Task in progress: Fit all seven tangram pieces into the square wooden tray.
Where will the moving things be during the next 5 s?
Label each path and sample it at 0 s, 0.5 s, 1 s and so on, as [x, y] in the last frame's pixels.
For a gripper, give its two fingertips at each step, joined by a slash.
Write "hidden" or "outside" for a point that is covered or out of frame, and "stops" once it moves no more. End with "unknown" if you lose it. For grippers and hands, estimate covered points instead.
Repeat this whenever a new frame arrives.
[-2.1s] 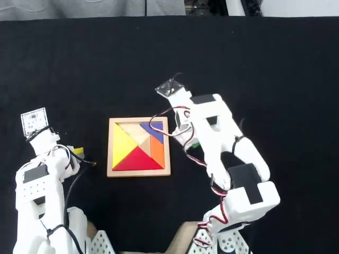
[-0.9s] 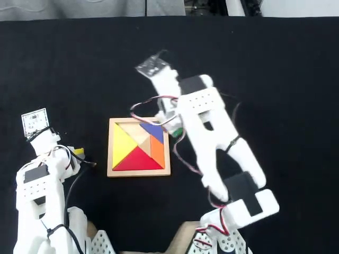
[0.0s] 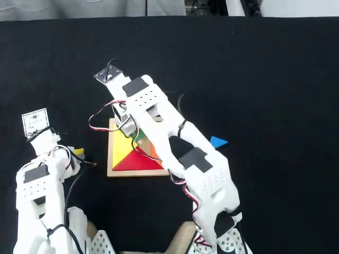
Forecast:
small blue triangle piece: [216, 143] [216, 143] [216, 143] [216, 143] [216, 143] [216, 143] [216, 143] [214, 142] [209, 137] [204, 136] [200, 139]
right gripper: [132, 136]/[144, 126] [131, 138]/[143, 128] [132, 137]/[144, 127] [132, 136]/[146, 126] [137, 133]/[152, 123] [173, 136]/[187, 127] [209, 138]/[223, 130] [227, 139]/[240, 132] [218, 137]/[231, 131] [208, 136]/[220, 130] [193, 134]/[207, 128]

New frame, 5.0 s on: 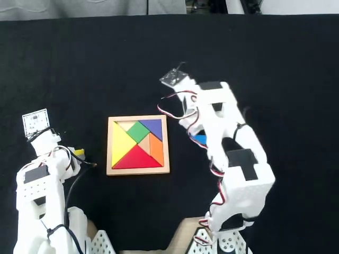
right gripper: [193, 134]/[207, 128] [204, 143]/[213, 131] [204, 147]/[208, 132] [202, 147]/[206, 133] [200, 146]/[203, 133] [198, 146]/[201, 134] [184, 140]/[186, 128] [152, 125]/[152, 114] [139, 124]/[139, 114] [130, 128]/[131, 117] [126, 129]/[126, 118]

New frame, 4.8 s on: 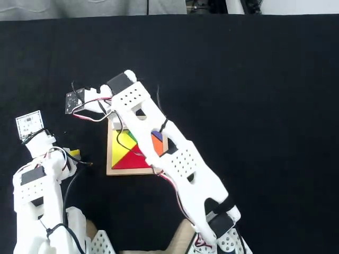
left gripper: [61, 164]/[78, 156] [61, 164]/[78, 156] [58, 153]/[78, 146] [51, 128]/[77, 121] [44, 103]/[75, 96] [38, 101]/[74, 94] [37, 112]/[75, 106] [50, 117]/[85, 111] [65, 125]/[96, 120] [75, 137]/[98, 134] [78, 157]/[89, 155]
right gripper: [126, 130]/[126, 120] [126, 127]/[126, 116] [140, 118]/[142, 107] [175, 97]/[182, 90] [211, 76]/[221, 72] [225, 80]/[237, 78] [226, 100]/[235, 99] [225, 119]/[230, 118] [223, 129]/[228, 128] [217, 143]/[222, 141] [211, 162]/[216, 161]

